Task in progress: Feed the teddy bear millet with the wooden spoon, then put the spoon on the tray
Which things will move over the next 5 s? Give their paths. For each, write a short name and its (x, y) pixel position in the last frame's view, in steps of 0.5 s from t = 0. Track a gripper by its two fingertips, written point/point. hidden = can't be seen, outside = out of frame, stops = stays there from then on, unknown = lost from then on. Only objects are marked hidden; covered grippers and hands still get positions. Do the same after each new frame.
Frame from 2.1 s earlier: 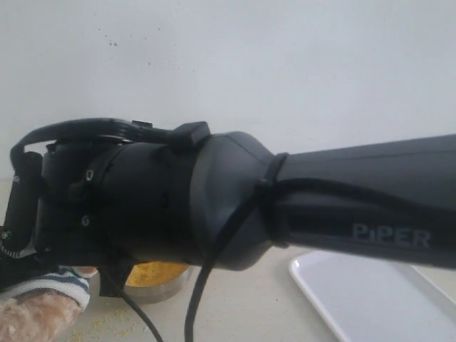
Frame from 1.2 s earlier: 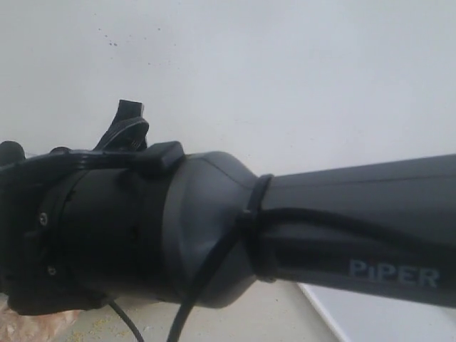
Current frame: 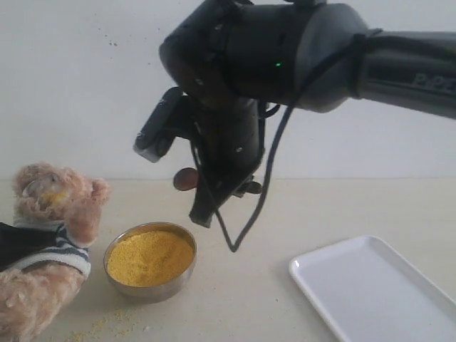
wooden spoon: (212, 182) (173, 236) (174, 253) (172, 259) (173, 259) (178, 238) (181, 233) (188, 231) (194, 230) (176, 222) (146, 213)
teddy bear in striped sweater: (48, 252) (48, 254) (47, 254) (47, 254) (47, 254) (47, 254) (47, 254) (46, 264) (44, 274) (42, 278) (42, 280)
robot's left gripper: (58, 267)/(65, 241) (57, 268)/(64, 241) (56, 270)/(64, 244) (56, 270)/(64, 244) (56, 270)/(64, 244) (56, 270)/(64, 244) (55, 269)/(64, 246) (64, 296)/(72, 270) (35, 316)/(47, 286) (26, 306)/(41, 280) (45, 315)/(54, 286)
robot's right gripper: (235, 196)/(241, 184) (193, 250)/(196, 237) (199, 263)/(202, 250) (196, 273)/(201, 261) (196, 274)/(201, 262) (203, 252)/(209, 241) (203, 248)/(211, 239) (194, 233)/(204, 226) (214, 246)/(223, 239) (209, 250)/(218, 243) (179, 233)/(190, 226)

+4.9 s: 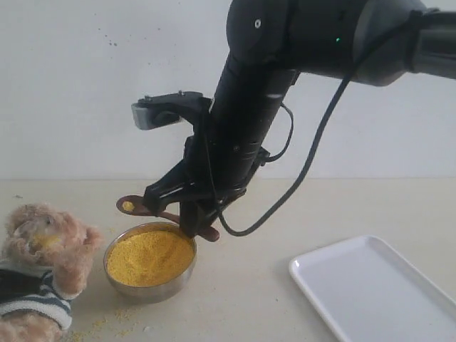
wooden spoon: (162, 215) (80, 202) (74, 218) (78, 220) hidden hidden hidden hidden hidden (75, 187) (178, 167)
robot's left gripper: (35, 317)/(48, 289) (53, 316)/(60, 285) stops
robot's right gripper: (184, 233)/(195, 227) (111, 227)/(123, 217) (117, 241)/(124, 228) (114, 237)/(118, 222) (135, 222)/(137, 207) (125, 216)/(126, 201) (108, 203)/(108, 187) (109, 196)/(110, 180) (109, 165)/(109, 149) (101, 175)/(101, 159) (202, 186)/(209, 174)

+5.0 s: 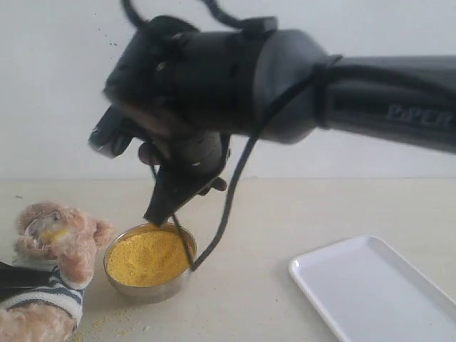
wooden spoon: (178, 167) (296, 155) (321, 199) (346, 243) (370, 286) (370, 289) stops
robot's right gripper: (202, 186)/(209, 174) (314, 172)/(324, 166) (387, 275)/(397, 270) (388, 303)/(398, 299) (391, 318)/(402, 314) (389, 334)/(403, 329) (384, 304)/(410, 297) (427, 233)/(428, 232) outside outside outside

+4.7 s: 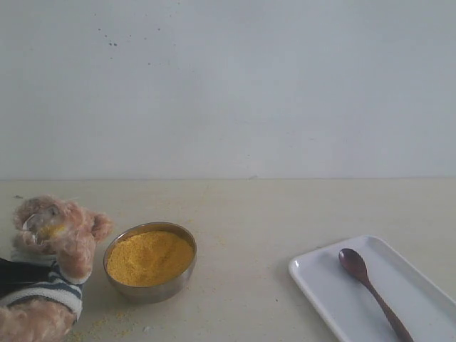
teddy bear in striped sweater: (47, 272) (47, 272) (46, 269) (43, 263) (41, 256) (44, 261) (50, 270) (50, 270) (50, 270) (50, 270) (46, 266)
robot's left gripper: (52, 307)/(59, 278) (52, 307)/(59, 278) (52, 304)/(58, 275) (51, 300)/(57, 272) (45, 274)/(53, 253) (45, 284)/(57, 256) (37, 297)/(58, 257) (38, 296)/(58, 257) (38, 296)/(58, 255) (38, 295)/(59, 257) (37, 293)/(56, 254)

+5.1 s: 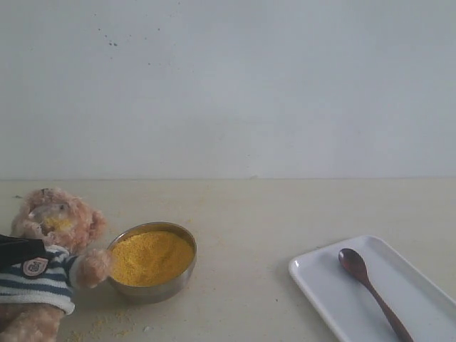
teddy bear in striped sweater: (46, 265) (37, 293) stops
robot's left gripper: (30, 289)/(48, 251) outside/(21, 281) outside/(21, 249) outside outside stops

